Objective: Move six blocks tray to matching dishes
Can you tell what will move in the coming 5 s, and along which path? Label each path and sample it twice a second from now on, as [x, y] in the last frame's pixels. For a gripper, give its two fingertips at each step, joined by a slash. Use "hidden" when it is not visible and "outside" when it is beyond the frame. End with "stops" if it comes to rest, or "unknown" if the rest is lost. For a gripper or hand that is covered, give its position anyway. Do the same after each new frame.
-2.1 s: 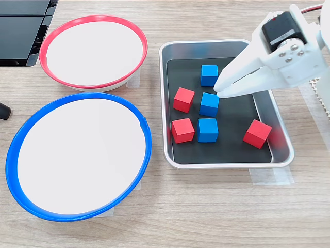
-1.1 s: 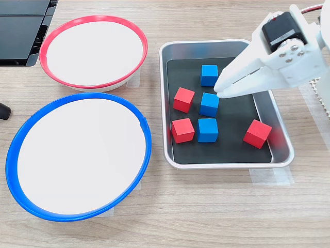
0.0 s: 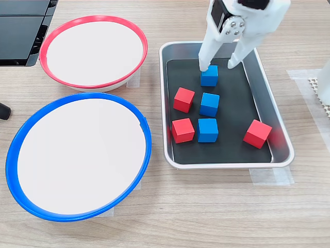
blue cube: [209, 75] [218, 75] [121, 103] [68, 154] [61, 165] stops
blue cube: [209, 104] [209, 104] [209, 104] [209, 104] [209, 104] [212, 101] [197, 93] [92, 128] [88, 147] [84, 166] [82, 174]
red cube: [184, 100] [184, 100] [184, 100] [184, 100] [184, 100] [184, 100] [184, 100] [184, 100] [184, 100] [184, 100] [170, 79]
gripper: [225, 69]/[205, 70] [218, 73]/[211, 75] [120, 78]/[108, 78] [117, 127]/[107, 129] [237, 82]/[232, 92] [217, 93]/[211, 110] [238, 72]/[236, 79] [98, 128]/[84, 133] [173, 99]/[173, 99] [192, 76]/[183, 88] [189, 92]/[186, 99]

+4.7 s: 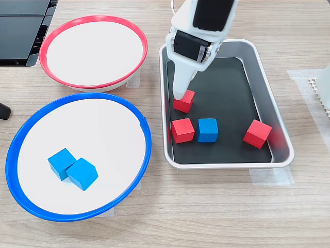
red cube: [184, 100] [161, 65] [135, 43] [100, 69] [94, 69] [94, 69] [94, 69] [94, 69] [90, 70] [88, 70] [88, 70]
red cube: [257, 134] [257, 134] [257, 134] [257, 134] [257, 134] [257, 134] [253, 128] [203, 78] [137, 52] [112, 60] [111, 61]
gripper: [187, 84]/[178, 97] [203, 87]/[201, 93] [128, 35]/[120, 35] [122, 42]/[108, 41] [248, 81]/[248, 82] [257, 106]/[243, 123] [256, 122]/[247, 139] [239, 102]/[234, 108] [107, 29]/[98, 29] [157, 45]/[156, 45] [220, 100]/[216, 126]

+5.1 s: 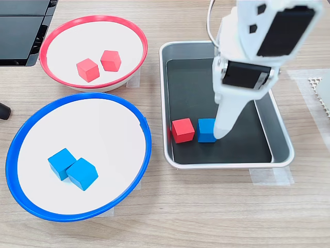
blue cube: [63, 164] [63, 164] [63, 164] [63, 163] [61, 157] stops
blue cube: [82, 174] [82, 174] [82, 174] [81, 174] [77, 171] stops
blue cube: [207, 130] [206, 128] [209, 103] [155, 101] [116, 151] [100, 171] stops
red cube: [183, 130] [183, 130] [183, 130] [183, 130] [183, 130] [183, 130] [183, 130] [175, 108] [161, 70] [98, 44] [94, 57]
gripper: [217, 108]/[216, 135] [210, 121]/[211, 140] [210, 118]/[212, 126] [134, 108]/[128, 114] [108, 134]/[90, 150] [206, 101]/[203, 114] [182, 118]/[189, 139] [182, 123]/[185, 130] [170, 71]/[168, 77] [102, 37]/[79, 40] [127, 5]/[127, 5]

